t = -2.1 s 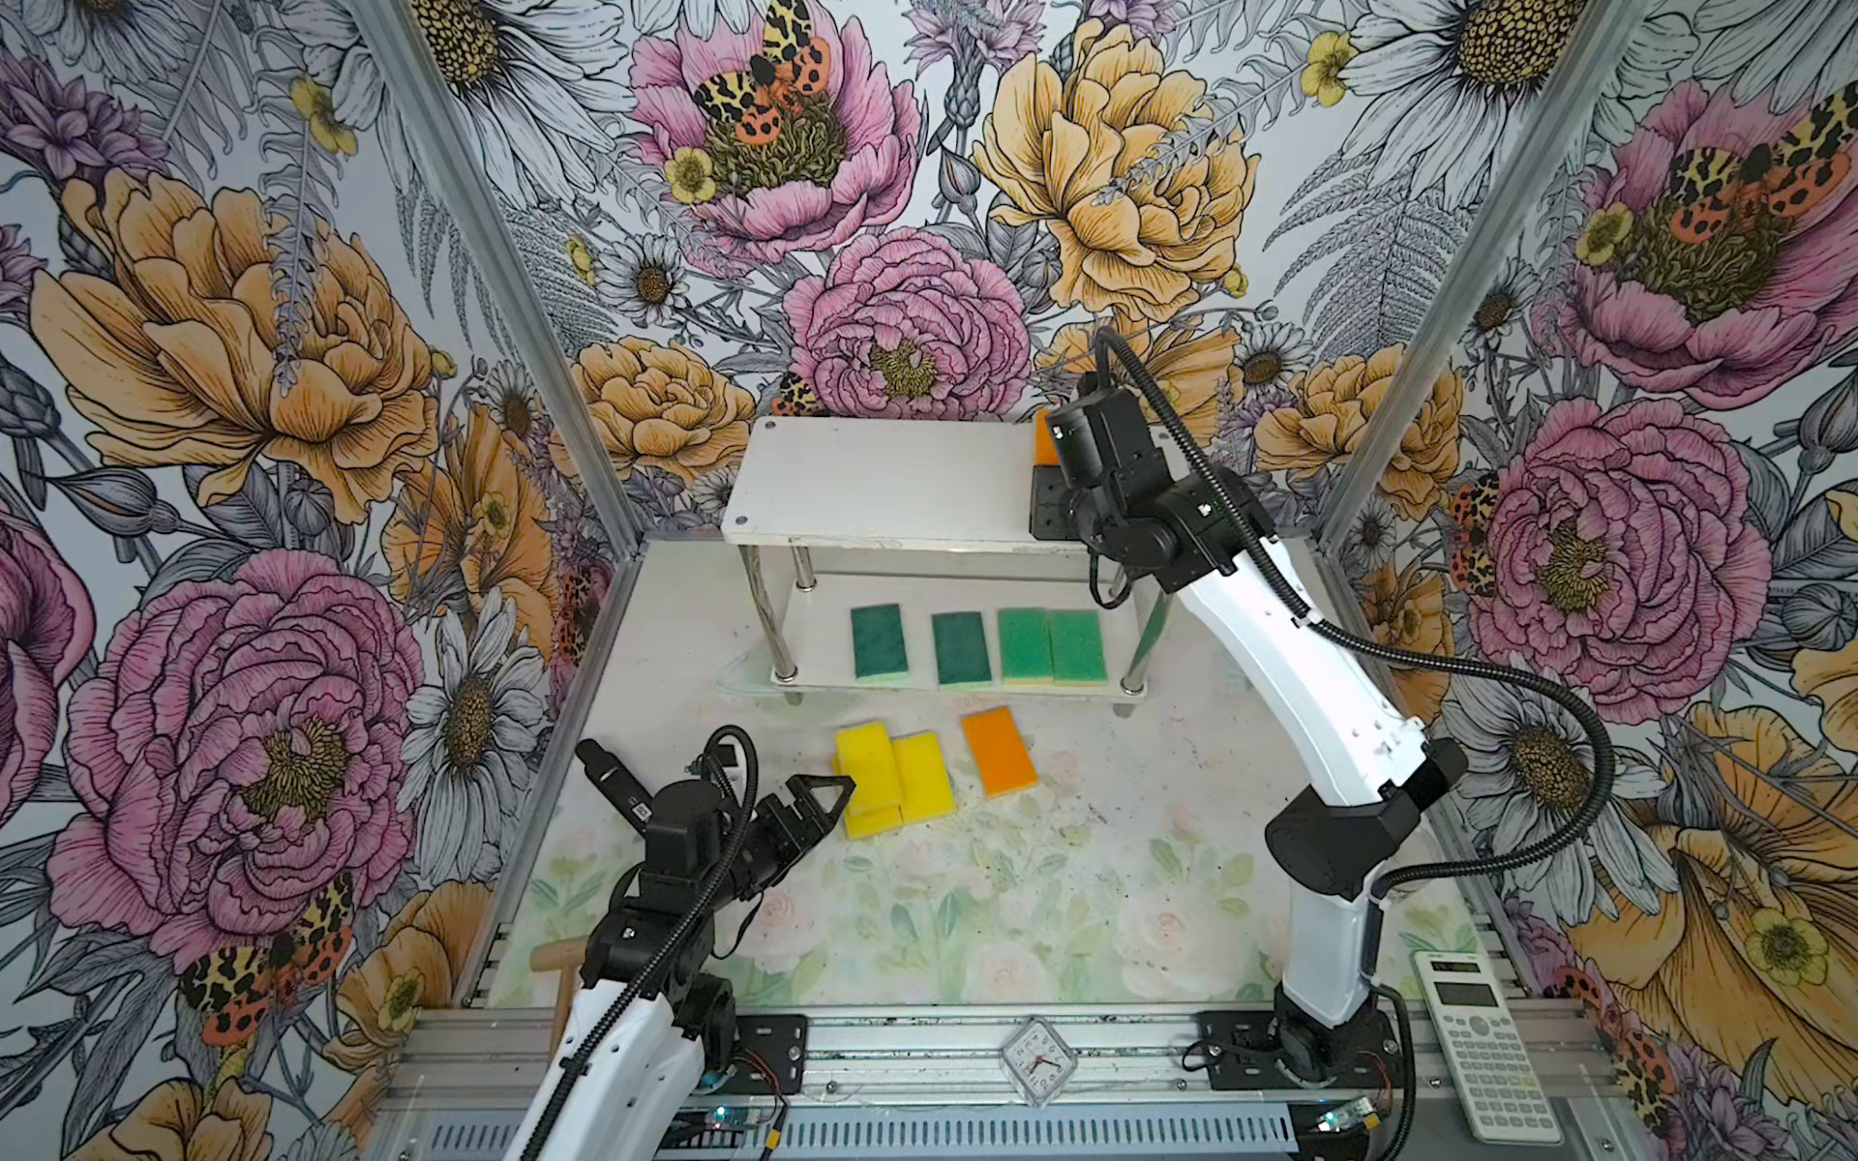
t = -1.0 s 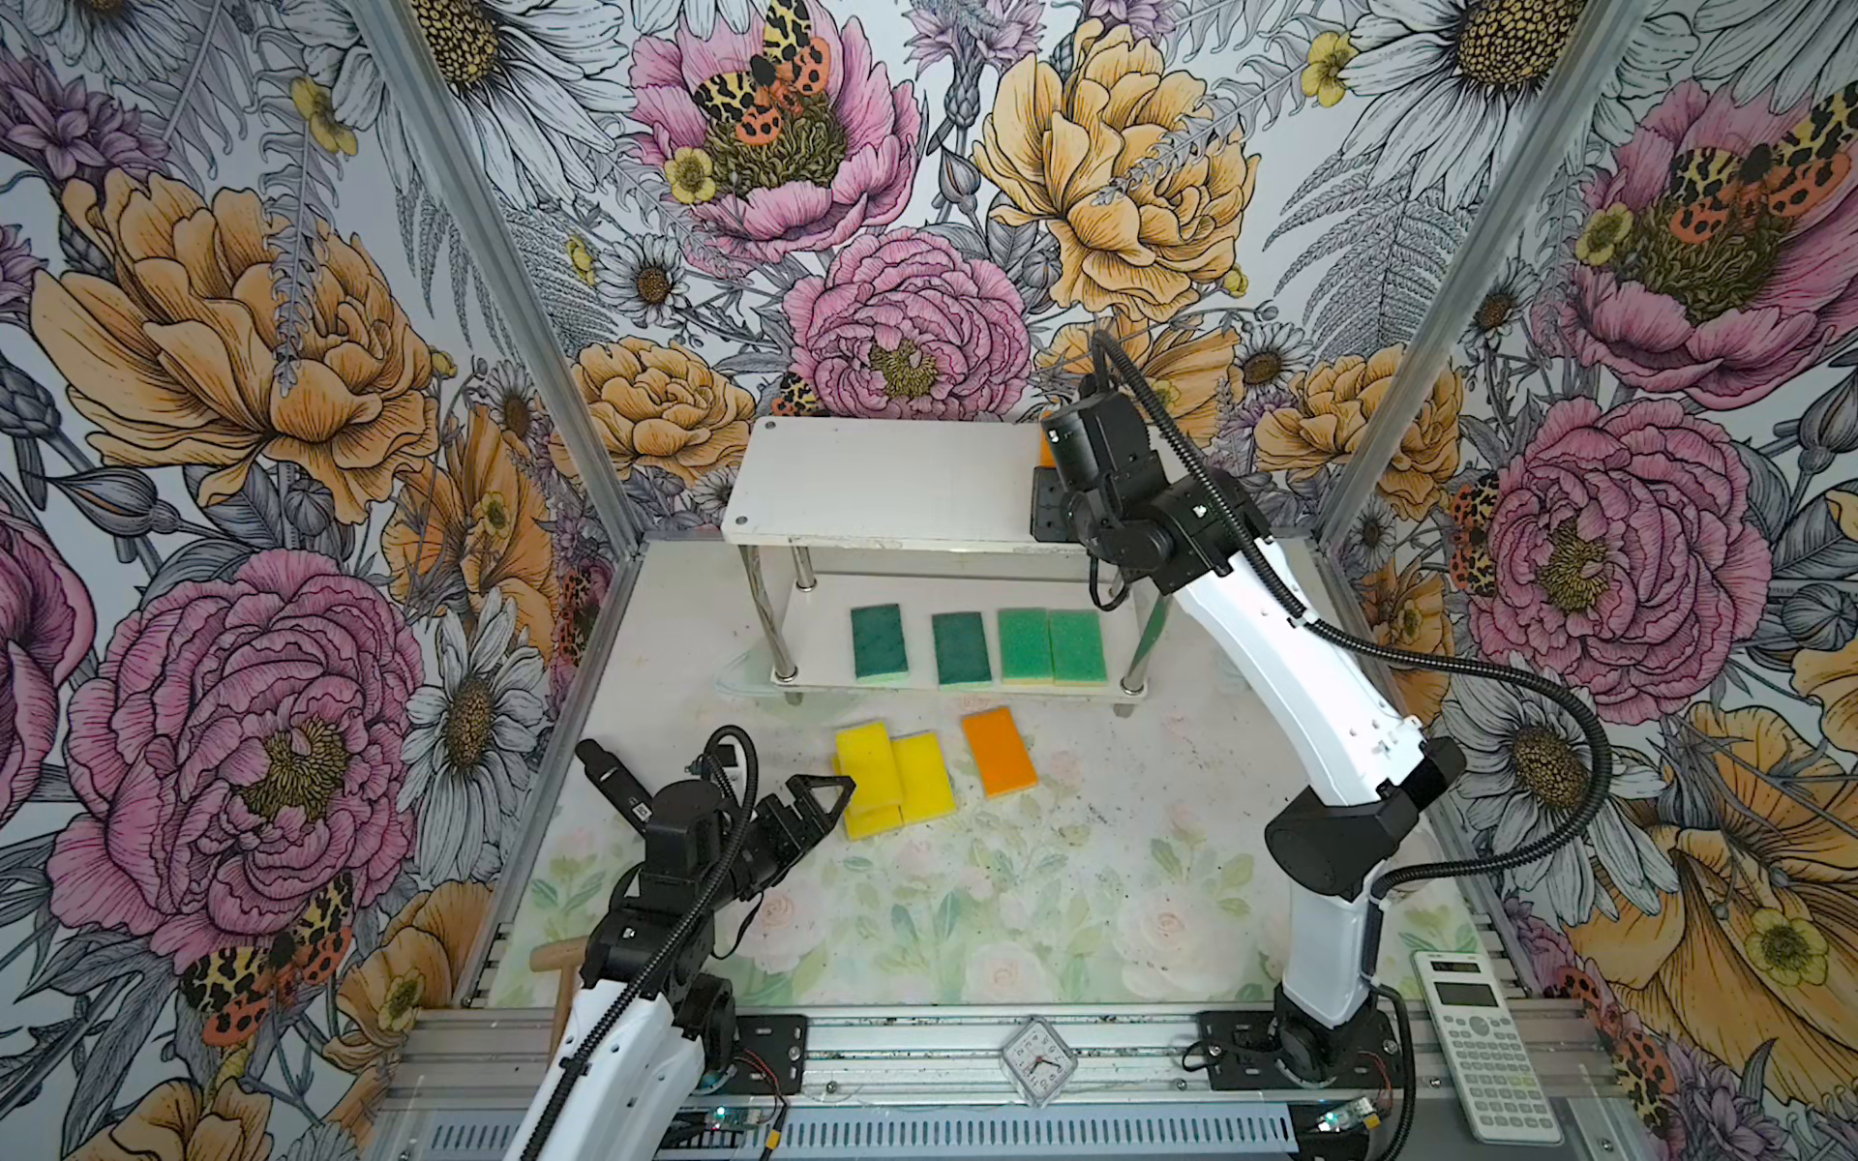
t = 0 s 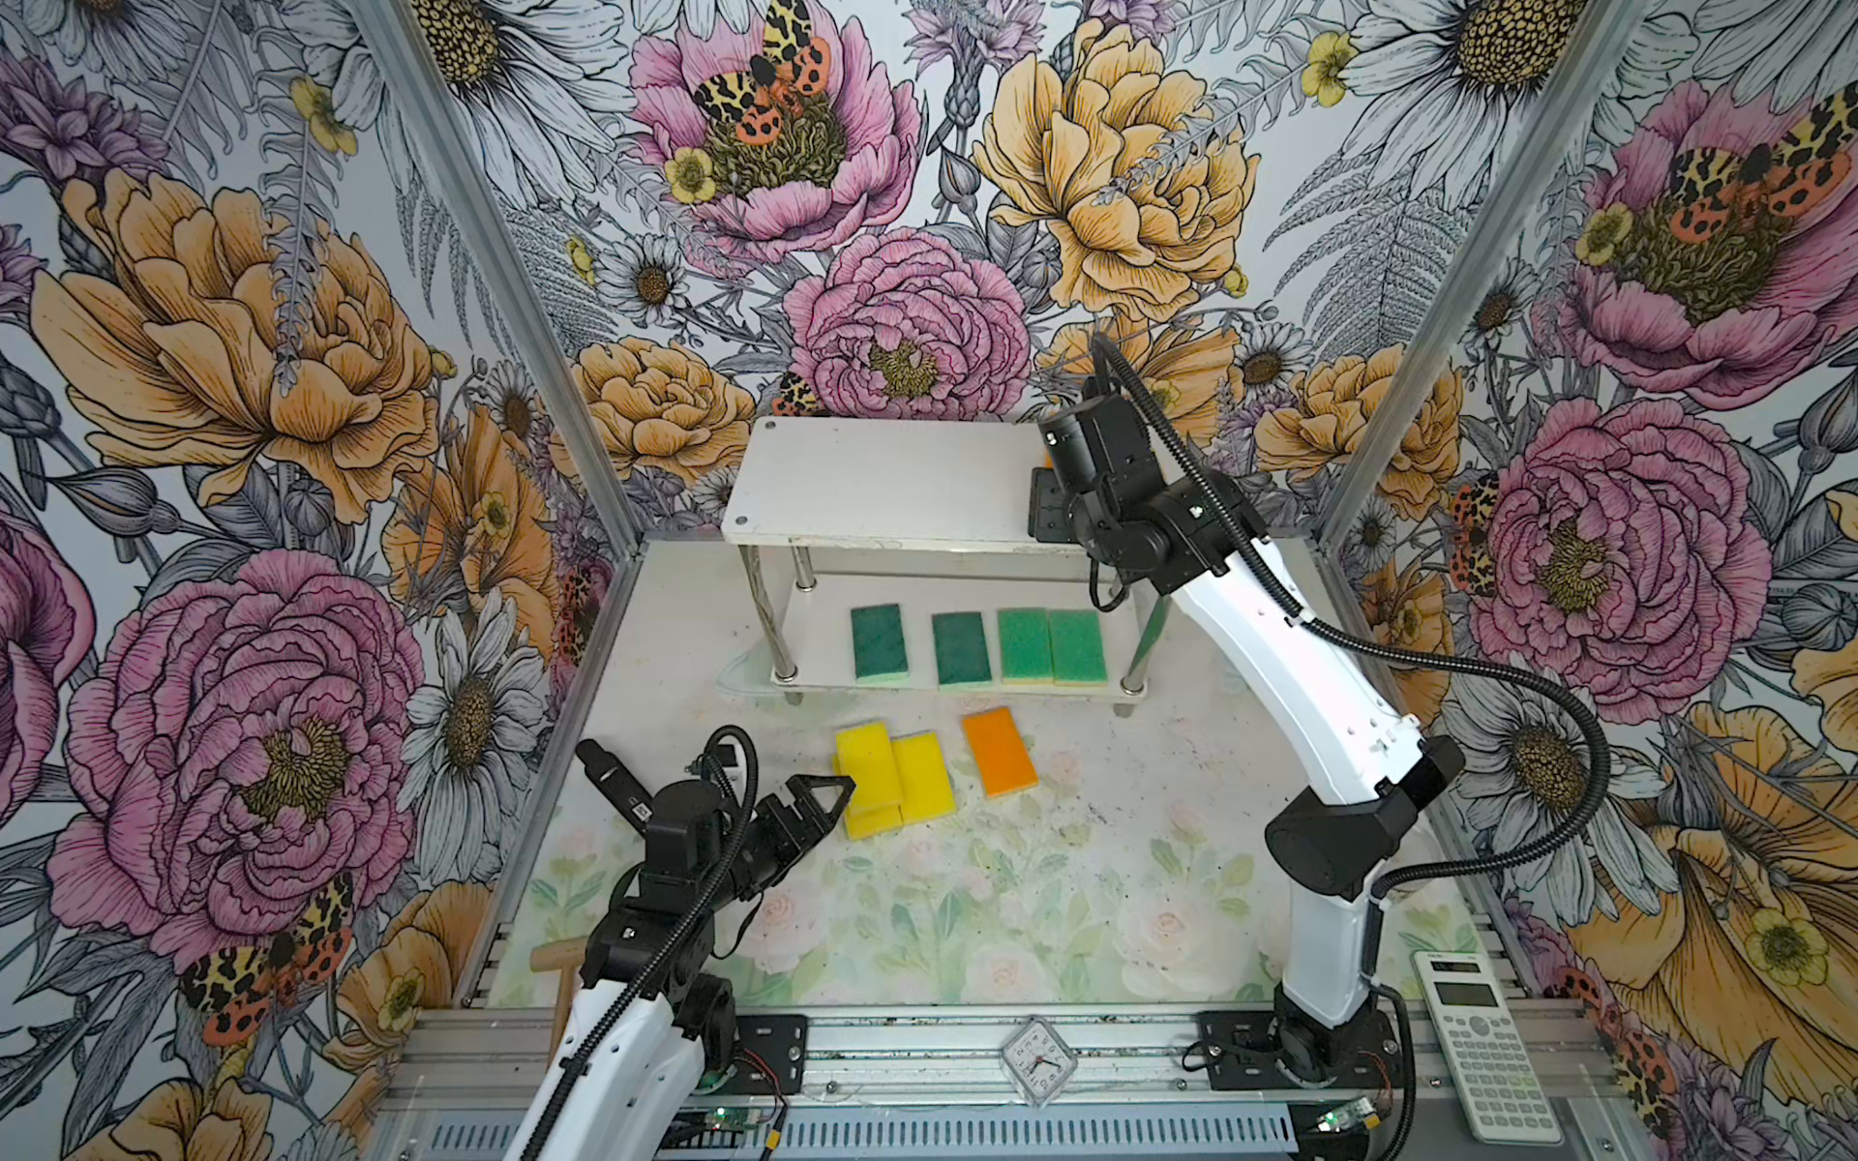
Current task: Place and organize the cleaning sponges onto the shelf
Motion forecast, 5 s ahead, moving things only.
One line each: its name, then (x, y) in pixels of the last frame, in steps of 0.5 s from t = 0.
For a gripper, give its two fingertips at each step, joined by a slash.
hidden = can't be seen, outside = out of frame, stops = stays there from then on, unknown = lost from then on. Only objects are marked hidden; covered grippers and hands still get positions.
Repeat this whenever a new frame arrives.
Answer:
orange sponge: hidden hidden (1065, 467) (1064, 467) (1061, 468) (1057, 469) (1051, 470) (1038, 470) stops
robot's right gripper: (1048, 491)/(1107, 493) (1048, 488)/(1109, 490) (1046, 486)/(1110, 486) (1046, 487)/(1106, 485) (1039, 486)/(1098, 479) (1030, 487)/(1088, 479) (1032, 487)/(1086, 481) (1020, 490)/(1068, 482) (1007, 494)/(1065, 482) (995, 487)/(1057, 473) (1016, 450)/(1083, 447)

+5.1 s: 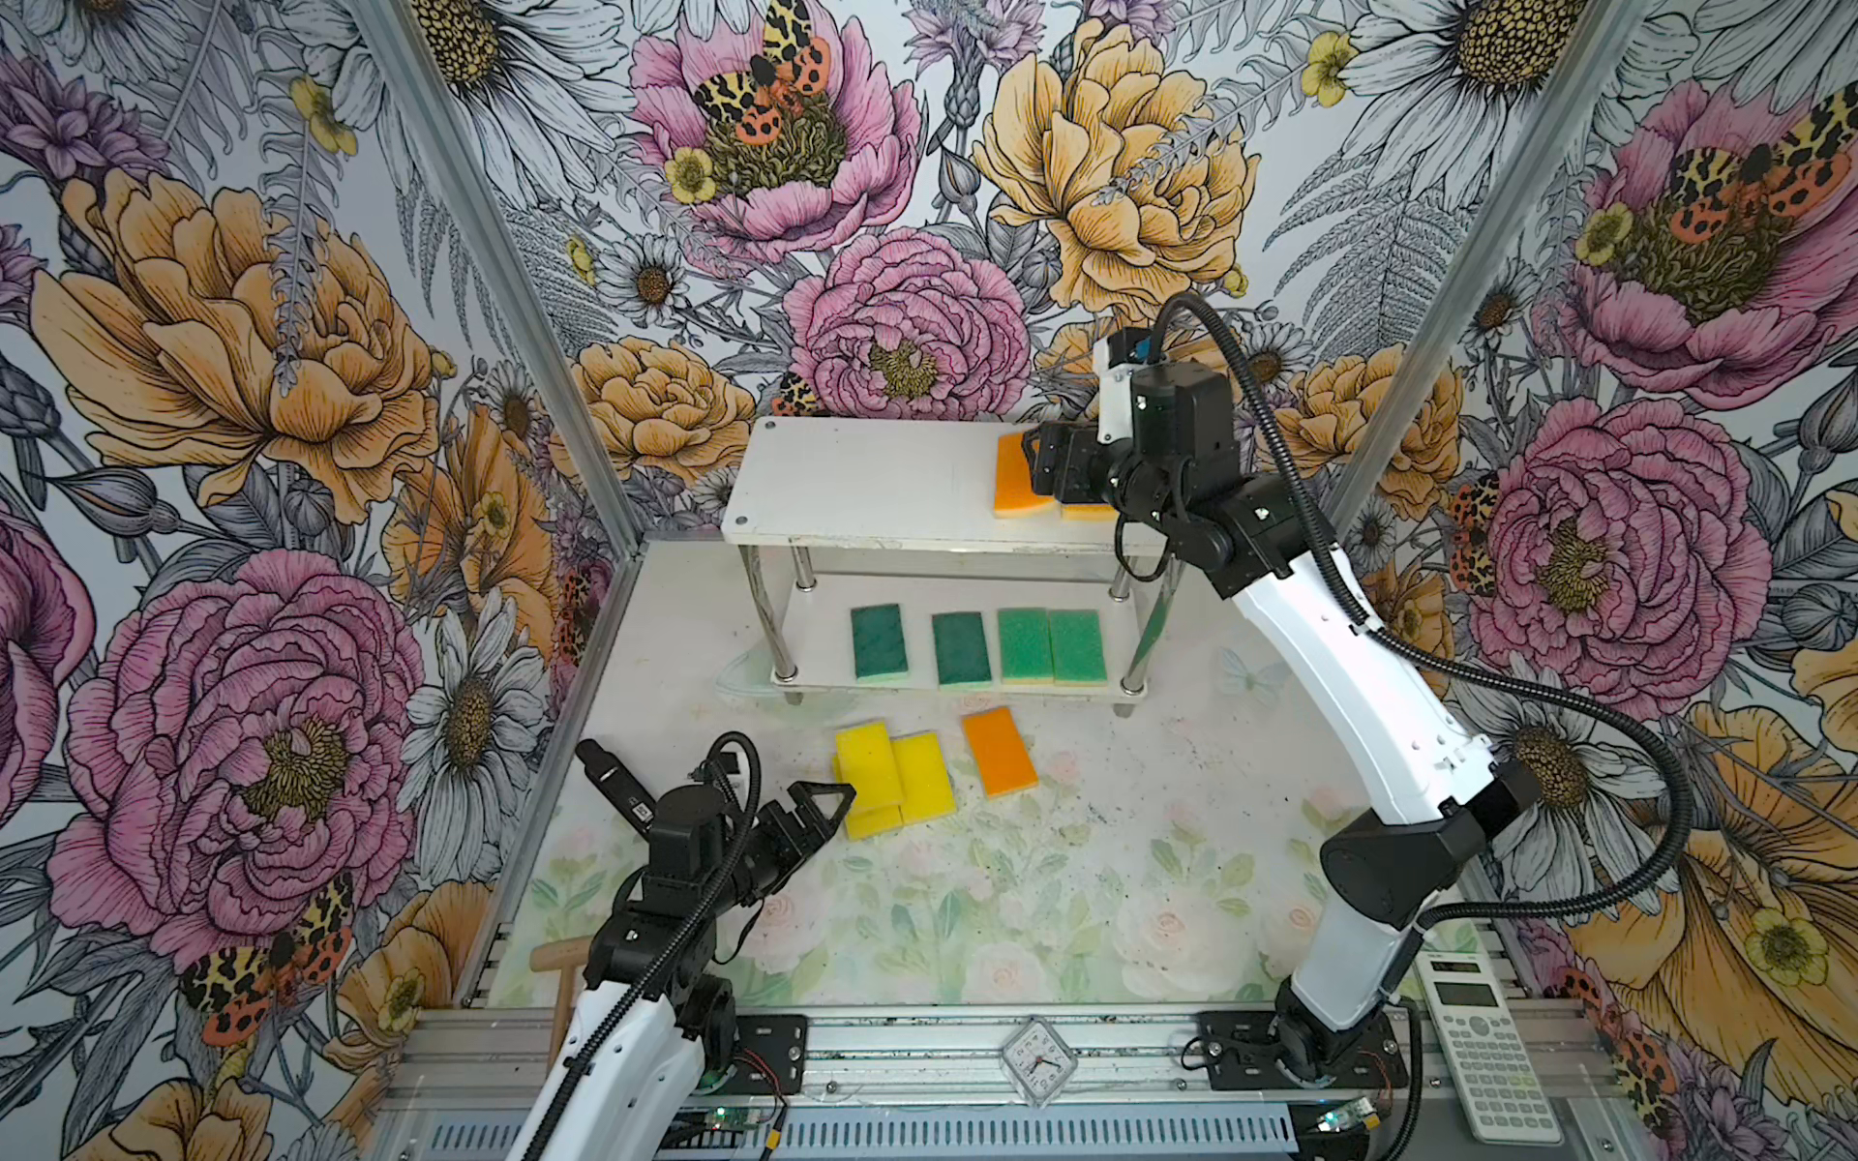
robot's right gripper: (1024, 439)/(1091, 440) (997, 463)/(1074, 460) (1000, 482)/(1069, 475) (1005, 484)/(1053, 475) (1013, 480)/(1043, 474) (1012, 477)/(1031, 473) (1007, 475)/(1020, 473) (1013, 483)/(1025, 481) (1028, 484)/(1039, 483) (1046, 483)/(1056, 482) (1066, 482)/(1076, 481)

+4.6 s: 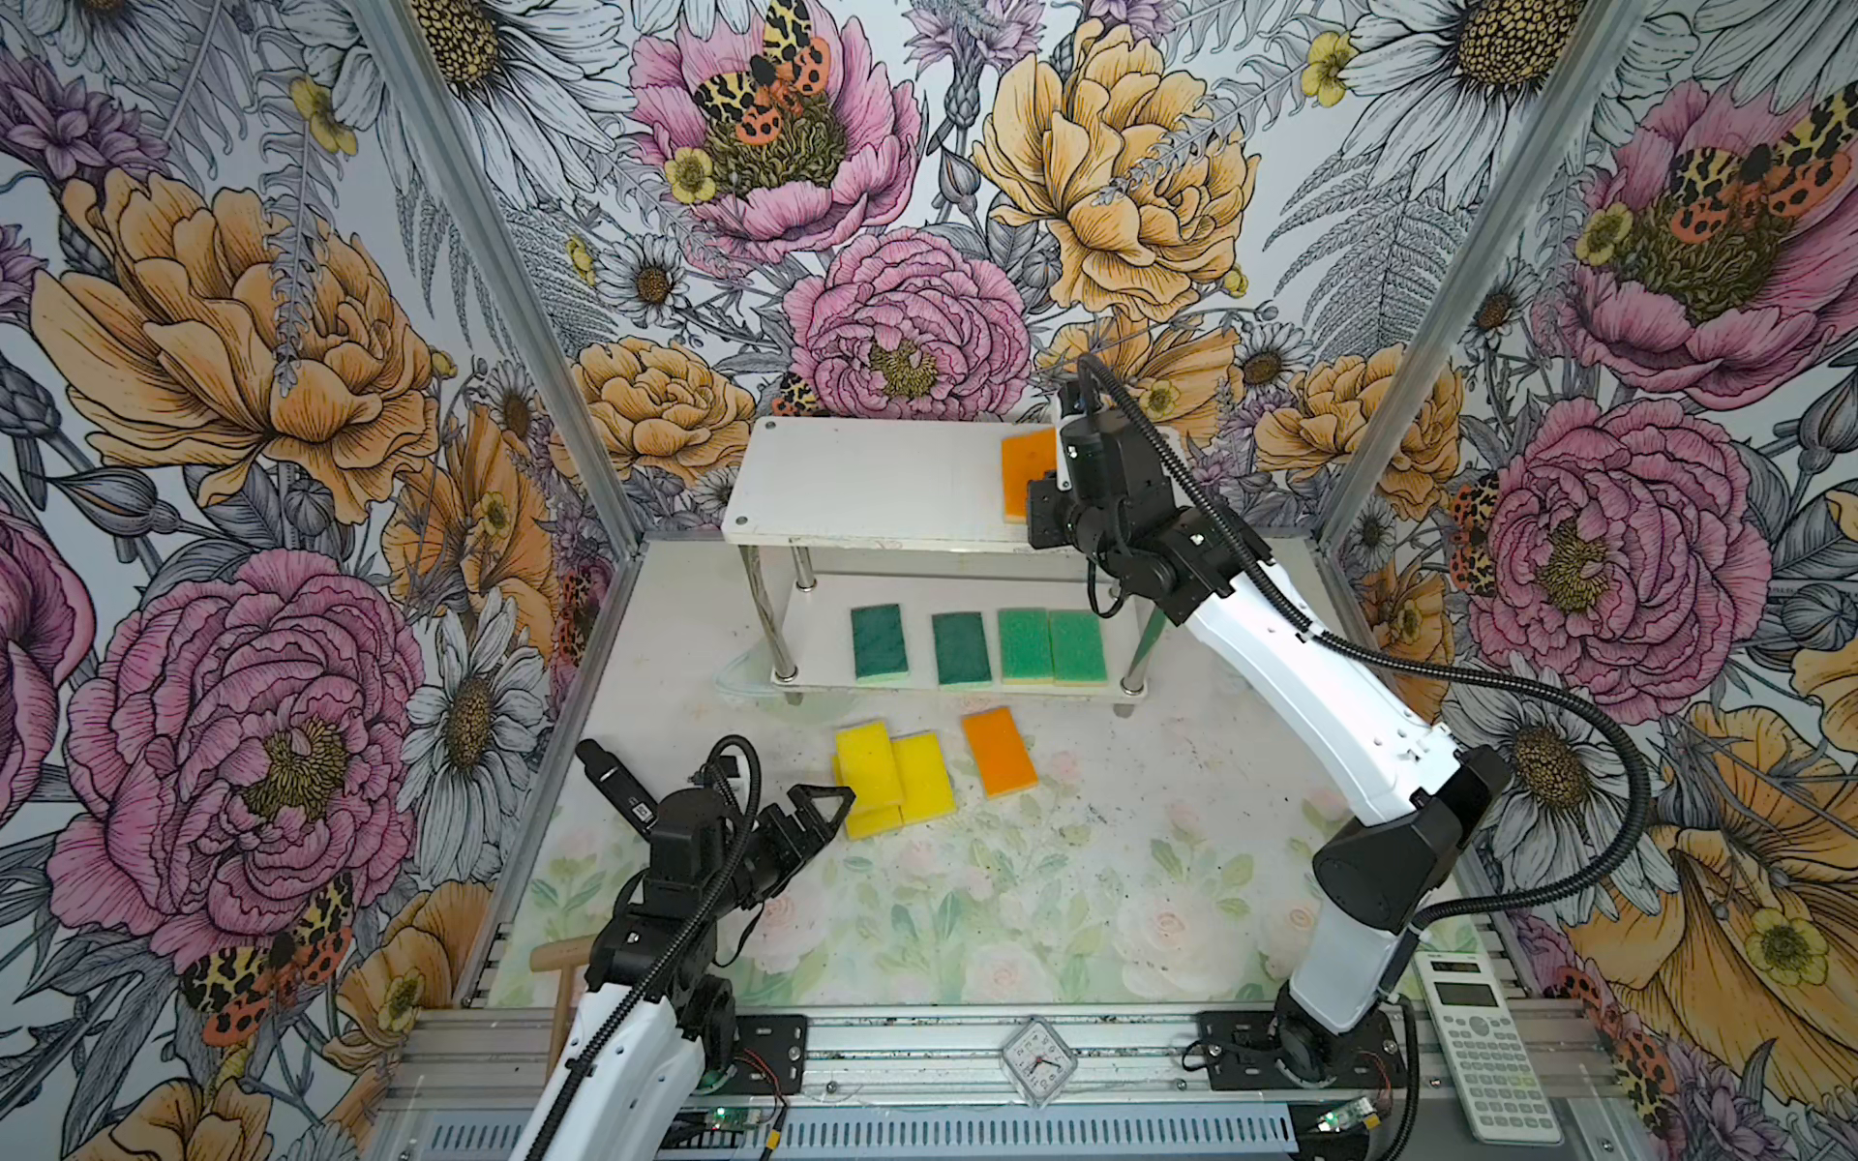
robot's right gripper: (1049, 483)/(1059, 482) (1069, 483)/(1079, 482) (1081, 483)/(1091, 482) (1080, 483)/(1097, 482) (1075, 484)/(1097, 481) (1072, 483)/(1097, 480) (1062, 480)/(1107, 474) (1040, 476)/(1112, 479) (1032, 501)/(1096, 511) (1039, 501)/(1102, 510) (1026, 485)/(1086, 492)

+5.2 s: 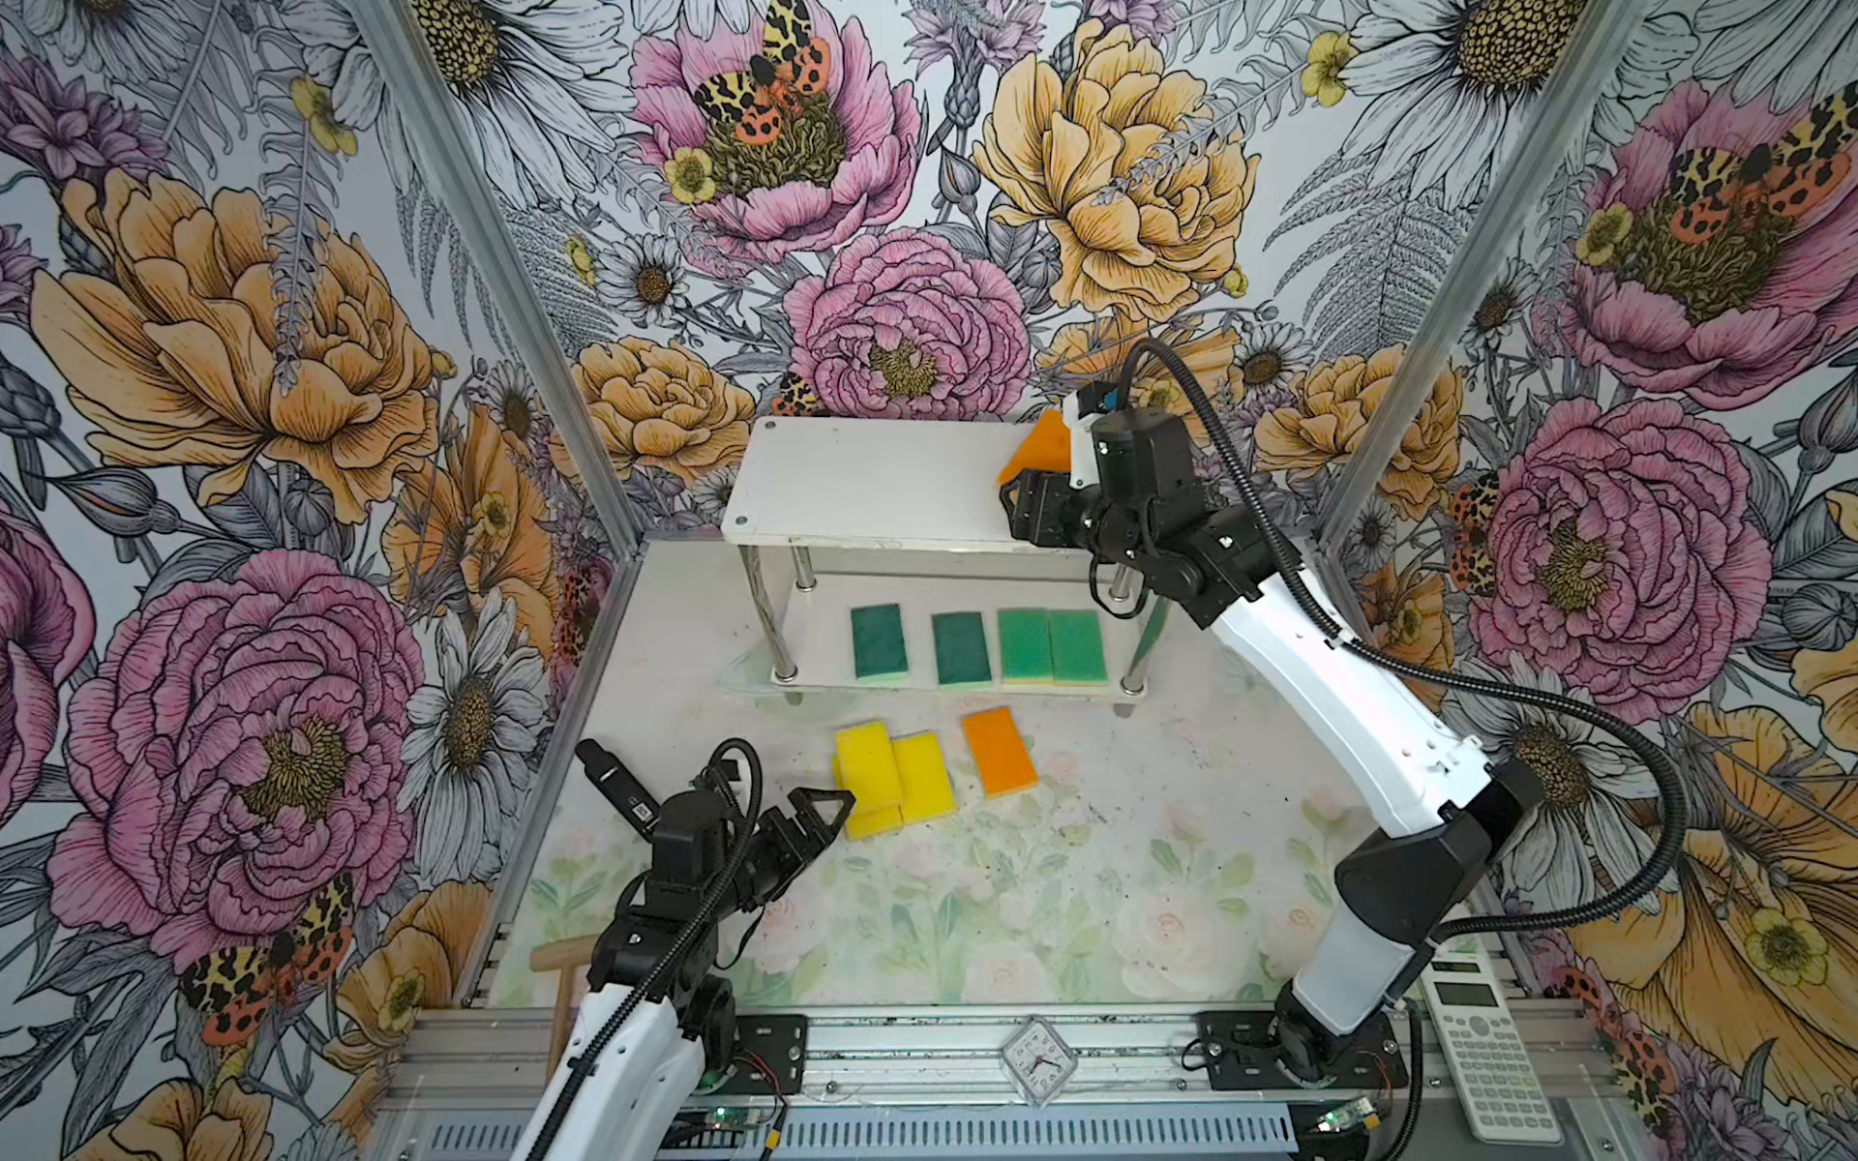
robot's right gripper: (1003, 491)/(1059, 494) (1004, 488)/(1062, 487) (1016, 486)/(1075, 491) (1015, 493)/(1064, 500) (1028, 493)/(1056, 498) (1040, 493)/(1049, 495) (1032, 494)/(1034, 495) (1046, 474)/(1048, 474) (1063, 473)/(1064, 473) (1048, 491)/(1049, 492) (1057, 498)/(1058, 499)

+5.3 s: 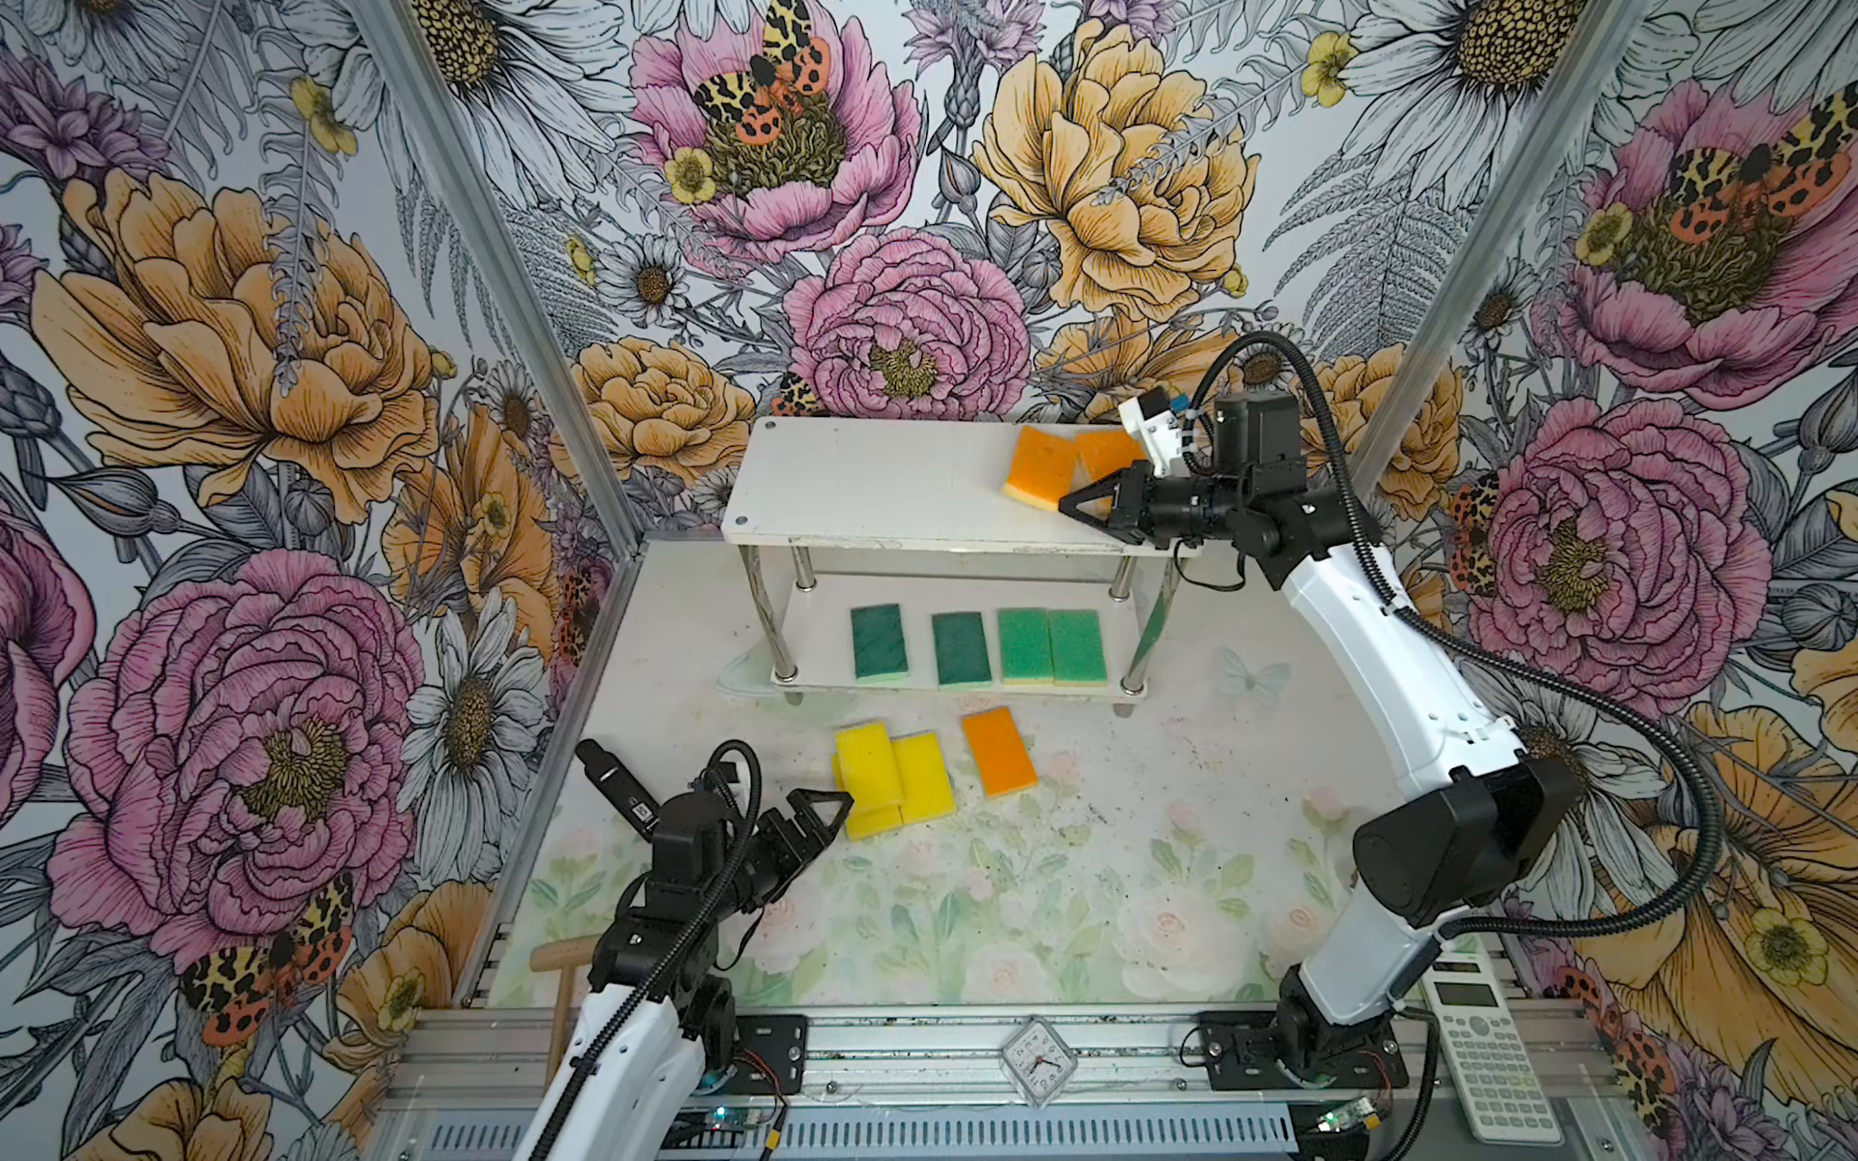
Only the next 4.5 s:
robot's right gripper: (1064, 503)/(1064, 504) (1080, 501)/(1081, 501) (1081, 505)/(1083, 506) (1080, 498)/(1091, 506) (1063, 491)/(1076, 497) (969, 484)/(988, 486) (966, 488)/(987, 491) (984, 487)/(1006, 491) (999, 480)/(1021, 484) (1009, 479)/(1031, 484)

